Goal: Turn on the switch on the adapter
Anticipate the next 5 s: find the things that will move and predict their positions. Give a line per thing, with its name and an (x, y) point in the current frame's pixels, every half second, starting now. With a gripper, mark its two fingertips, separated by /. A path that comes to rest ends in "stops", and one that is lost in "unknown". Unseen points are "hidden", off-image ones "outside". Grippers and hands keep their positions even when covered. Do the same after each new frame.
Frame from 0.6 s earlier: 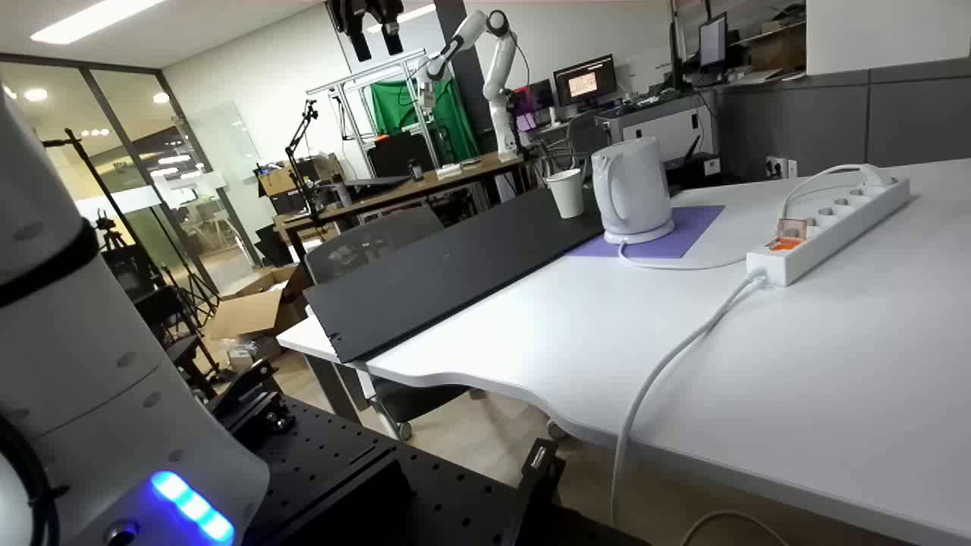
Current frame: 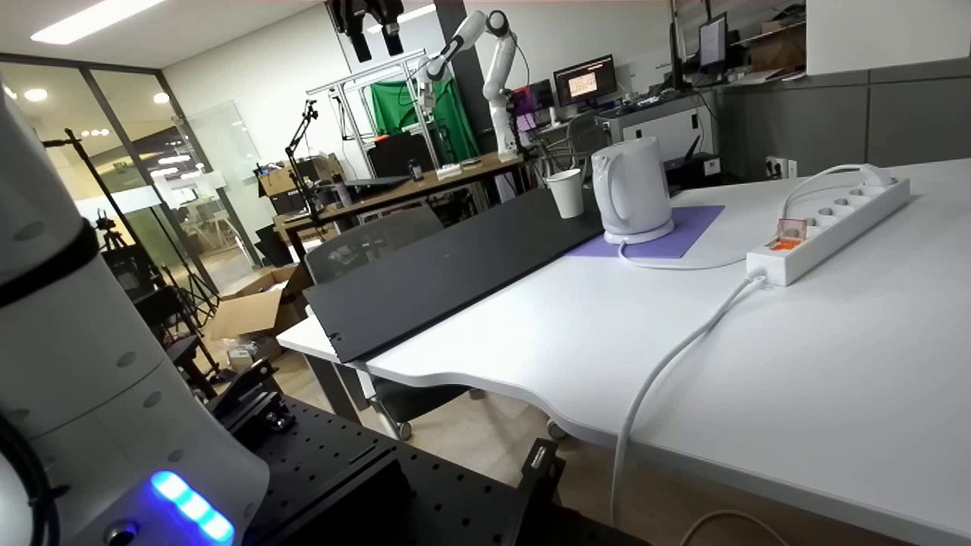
black two-finger gripper: (364, 59)/(396, 53) (425, 78)/(455, 72) (487, 97)/(514, 91) (559, 124)/(581, 118) (667, 152)/(677, 149) (711, 154)/(721, 151) (729, 176)/(738, 173) (754, 216)/(763, 213) (773, 241)/(783, 238) (784, 248)/(795, 245) (790, 251)/(801, 248)

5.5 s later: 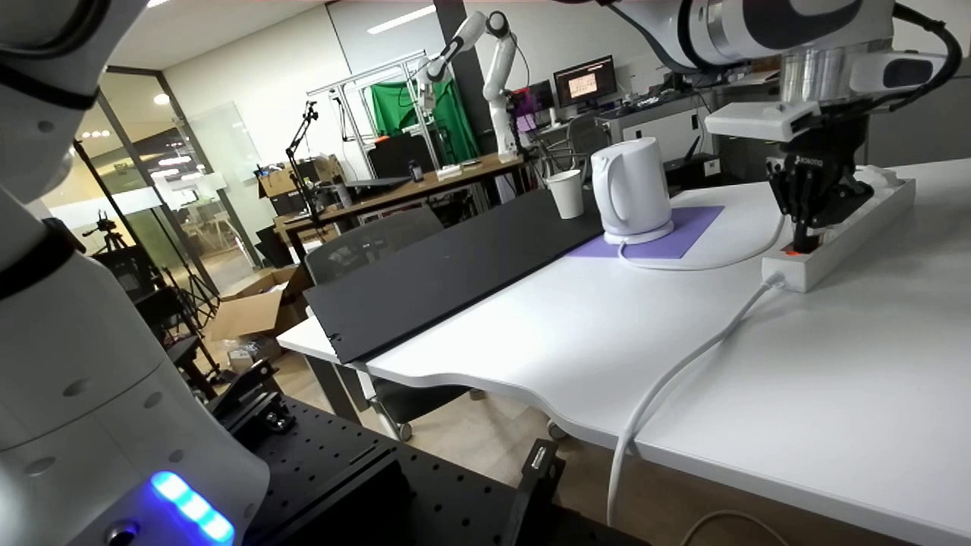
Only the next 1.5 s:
black two-finger gripper: (800, 252)/(810, 250) (789, 242)/(800, 240) (764, 175)/(776, 173) (723, 151)/(765, 140)

